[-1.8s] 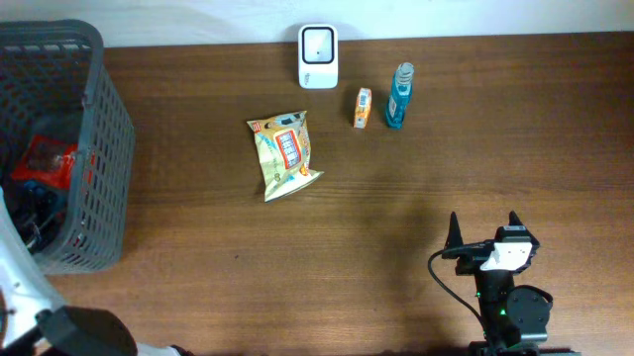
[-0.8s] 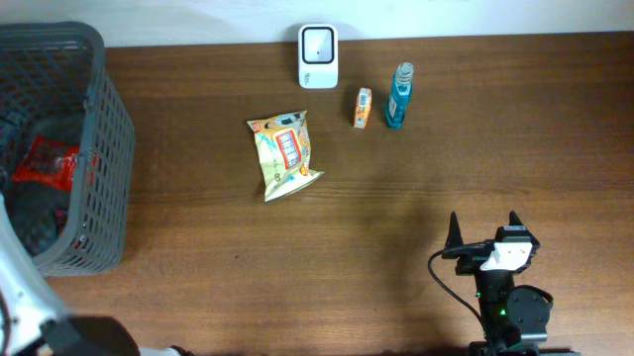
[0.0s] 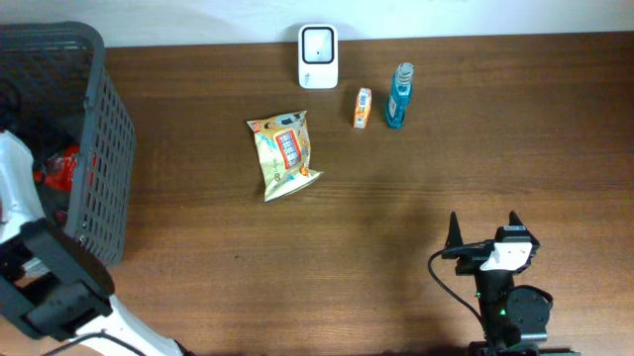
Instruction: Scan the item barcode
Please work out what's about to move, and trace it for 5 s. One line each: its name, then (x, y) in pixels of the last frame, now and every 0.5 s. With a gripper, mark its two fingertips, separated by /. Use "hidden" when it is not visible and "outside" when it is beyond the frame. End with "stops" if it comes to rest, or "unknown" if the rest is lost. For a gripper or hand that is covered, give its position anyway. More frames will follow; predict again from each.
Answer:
red Hacks candy bag: (56, 166) (57, 166) (57, 166) hidden hidden (40, 112) (67, 55) (239, 65) (315, 104) (336, 130) (338, 134)
robot's left gripper: (26, 172)/(62, 145) (50, 179)/(83, 156) (59, 180)/(85, 163) (63, 176)/(93, 155) (78, 167)/(78, 167) (29, 112)/(29, 112) (49, 50)/(49, 50) (247, 58)/(247, 58) (322, 101)/(322, 101) (309, 113)/(339, 120) (299, 73)/(341, 81)

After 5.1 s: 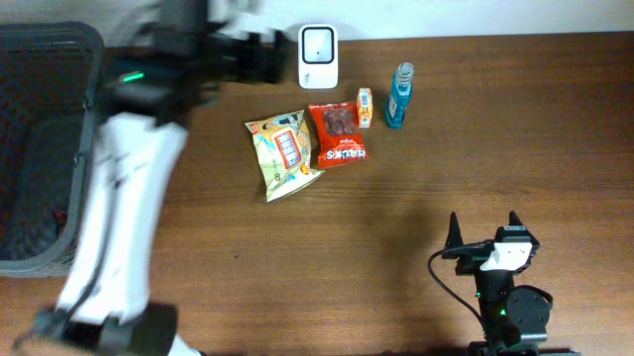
small black and red packet: (67, 222) (67, 222) (67, 222) (67, 222) hidden hidden hidden (61, 185) (59, 103) hidden (52, 147)
robot's left gripper: (245, 45)/(297, 51) outside/(25, 92) (9, 207)/(53, 170) (40, 248)/(80, 222) (55, 261)/(94, 237) (54, 247)/(81, 230) (69, 249)/(81, 242) (45, 193)/(45, 193) (21, 57)/(21, 57) (162, 13)/(163, 13) outside/(18, 29)

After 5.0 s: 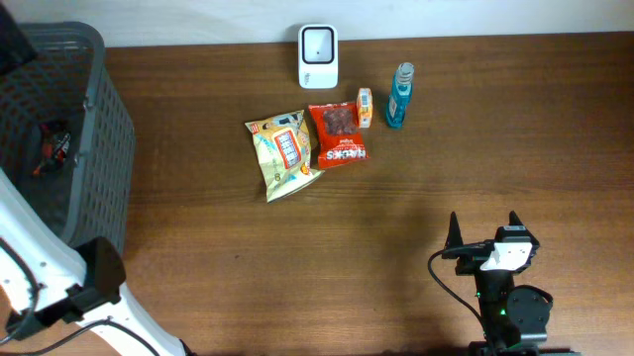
small black and red packet: (52, 147) (52, 147) (52, 147) hidden hidden hidden (28, 91) (100, 42) (241, 47) (307, 111) (333, 138)
robot's left gripper: outside/(18, 29) outside/(33, 109) (10, 140)/(59, 132) (38, 161)/(81, 154) (64, 166)/(83, 163) (73, 163)/(73, 163) (43, 104)/(43, 104) (43, 4)/(43, 4) (253, 44)/(253, 44) (338, 117)/(338, 117) (311, 114)/(350, 123)

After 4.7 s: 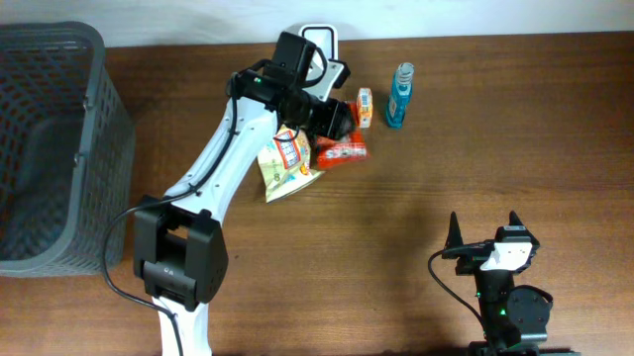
robot's left gripper: (327, 119)/(352, 126) (286, 105)/(328, 112) (197, 130)/(246, 127) (104, 175)/(162, 155) (82, 183)/(142, 160) (178, 132)/(228, 127) (248, 117)/(295, 128) (238, 119)/(288, 127) (237, 124)/(287, 131) (251, 132)/(298, 139) (262, 141)/(309, 150)

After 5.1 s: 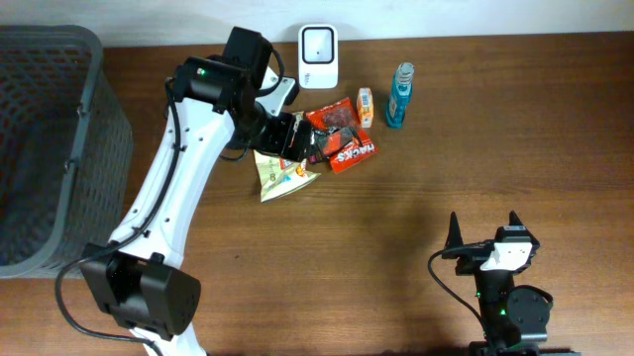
robot's left gripper: (259, 144)/(307, 153) (260, 145)/(307, 153) (263, 161)/(308, 164) (262, 153)/(304, 157) (278, 175)/(292, 176) (263, 178)/(303, 180) (229, 146)/(271, 141) (205, 139)/(250, 138) stops
robot's right gripper: (458, 214)/(511, 214) (458, 214)/(511, 214) (441, 215)/(494, 203) (417, 235)/(465, 203) (413, 222)/(456, 185) (391, 224)/(391, 178) (402, 191)/(437, 192) (393, 182)/(418, 173) (410, 182)/(448, 184) (376, 160)/(421, 159) (359, 118)/(404, 107)

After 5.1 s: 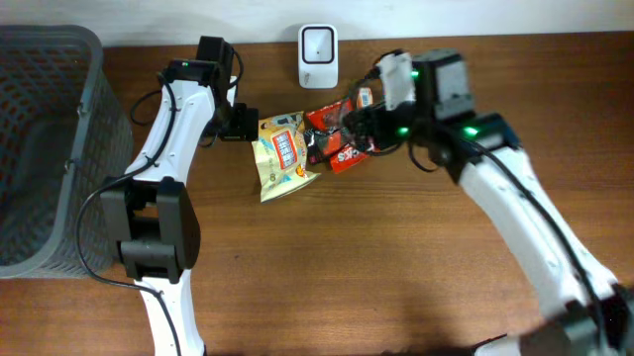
small black and red packet: (330, 142) (330, 142) (330, 144) (327, 147) (323, 150) (321, 155) (313, 167) (310, 172) (309, 173) (310, 149) (313, 109)
yellow snack bag: (281, 155) (281, 155) (280, 155) (279, 156) (279, 156) (276, 156) (271, 154) (269, 153) (269, 153) (263, 154) (255, 154)
robot's right gripper: (347, 118)/(389, 102) (323, 129)/(353, 104) (328, 157)/(352, 137) (316, 138)/(343, 118) (314, 140)/(338, 122) (316, 178)/(337, 166) (304, 149)/(328, 132) (307, 166)/(320, 154) (310, 177)/(317, 170) (311, 171)/(312, 171) (321, 128)/(322, 128)

